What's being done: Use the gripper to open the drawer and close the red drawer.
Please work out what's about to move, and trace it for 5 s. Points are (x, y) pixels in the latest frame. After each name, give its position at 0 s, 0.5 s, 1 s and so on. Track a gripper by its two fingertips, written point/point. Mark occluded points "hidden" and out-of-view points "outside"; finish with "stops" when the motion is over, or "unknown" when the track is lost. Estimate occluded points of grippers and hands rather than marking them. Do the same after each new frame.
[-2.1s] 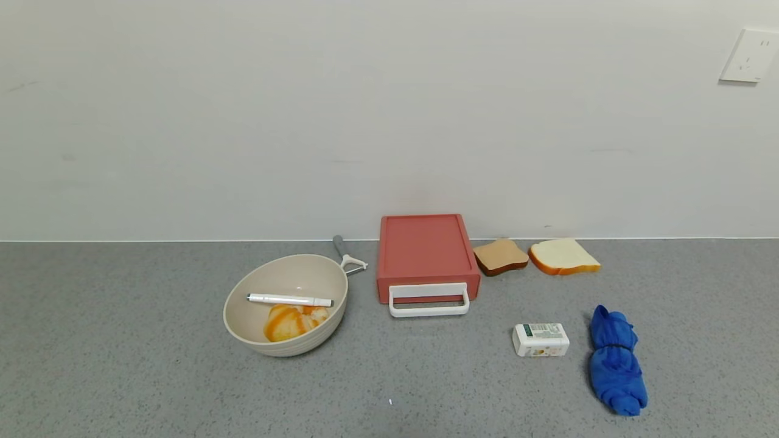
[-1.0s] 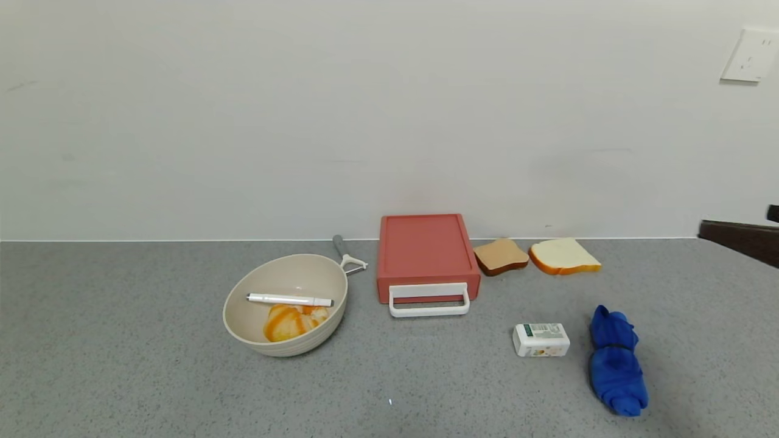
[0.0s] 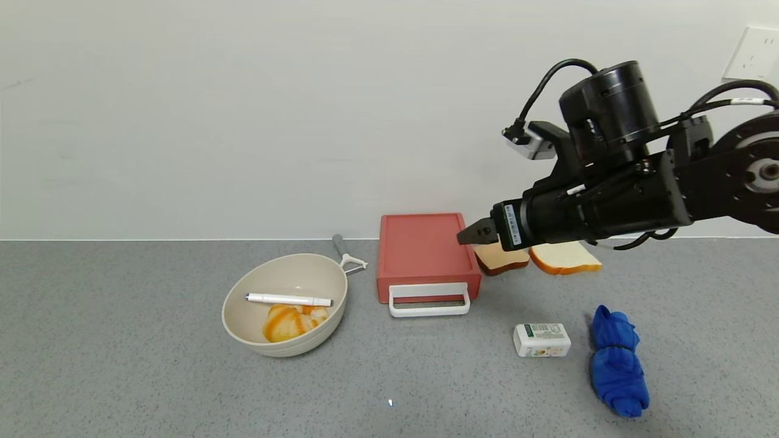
robot's right gripper: (458, 240)/(512, 229) (440, 272)/(497, 265) (451, 276)/(481, 274) (464, 275)/(467, 275) (456, 270)/(460, 270) (438, 275)/(441, 275) (426, 290)/(429, 290) (419, 295)/(422, 295) (418, 297)/(421, 296) (416, 303)/(419, 303) (411, 313)/(414, 313)

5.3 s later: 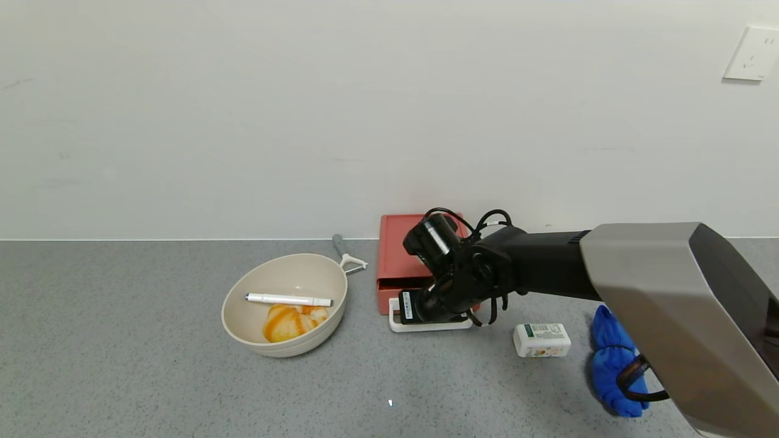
red drawer with white handle: (428, 276) (429, 289) (432, 306) (435, 323) stops
robot's right gripper: (412, 324)/(415, 324) (413, 345)/(416, 344) (418, 373)/(421, 372) (420, 391)/(424, 391) (419, 390)/(423, 390) (419, 388)/(423, 388) (428, 375)/(432, 375) (487, 333)/(491, 332) (551, 270)/(554, 269) (565, 272)/(567, 272) (565, 275)/(567, 274)

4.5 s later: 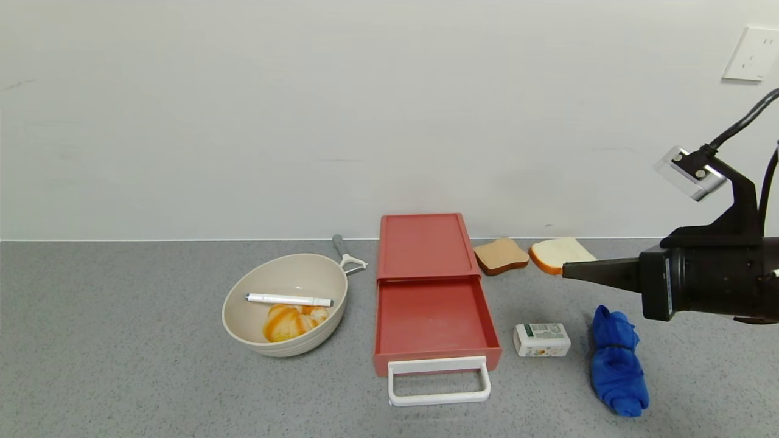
red drawer with white handle: (435, 328) (435, 328) (435, 328) (435, 328) (435, 328) (435, 328) (435, 328) (435, 328) (434, 322) (432, 311) (430, 297)
robot's right gripper: (565, 272)/(567, 271) (565, 275)/(567, 274) (569, 300)/(571, 299) (534, 342)/(538, 342) (495, 387)/(498, 387) (473, 377)/(477, 376) (463, 379)/(466, 379) (456, 372)/(459, 372) (454, 361)/(457, 361) (449, 347)/(452, 347) (437, 330)/(440, 329)

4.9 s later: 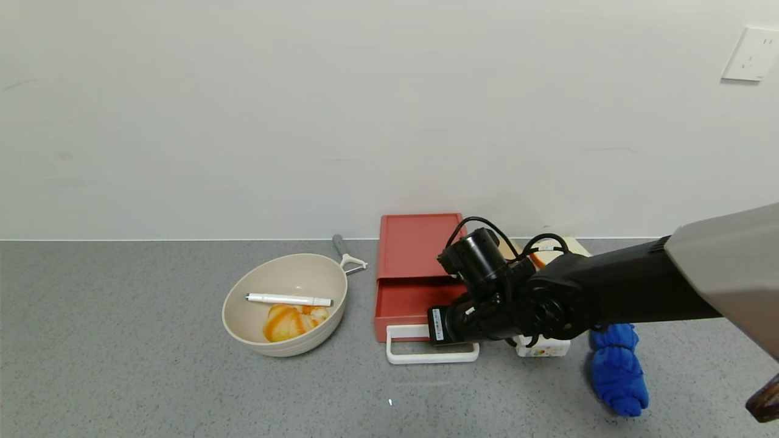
red drawer with white handle: (430, 299) (430, 285) (428, 274) (428, 270) stops
robot's right gripper: (438, 330)/(441, 330) (435, 313)/(438, 313) (432, 300)/(435, 300) (428, 297)/(431, 297) (427, 294)/(430, 294) (427, 289)/(430, 289) (445, 268)/(448, 268) (462, 273)/(465, 273) (451, 296)/(454, 295) (440, 293)/(442, 293) (438, 291)/(440, 291)

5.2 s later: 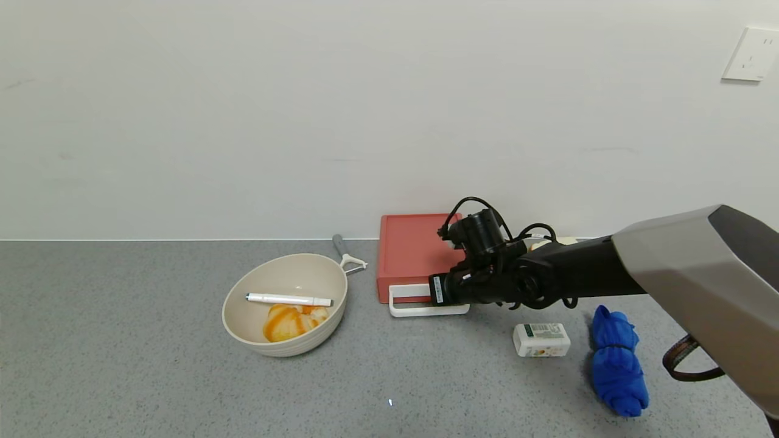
robot's right gripper: (437, 290)/(439, 290) (436, 287)/(439, 287) (472, 266)/(475, 266) (548, 267)/(551, 266) (551, 273)/(580, 263) (555, 281)/(596, 267) (587, 290)/(635, 274) (677, 307)/(736, 285) outside outside outside

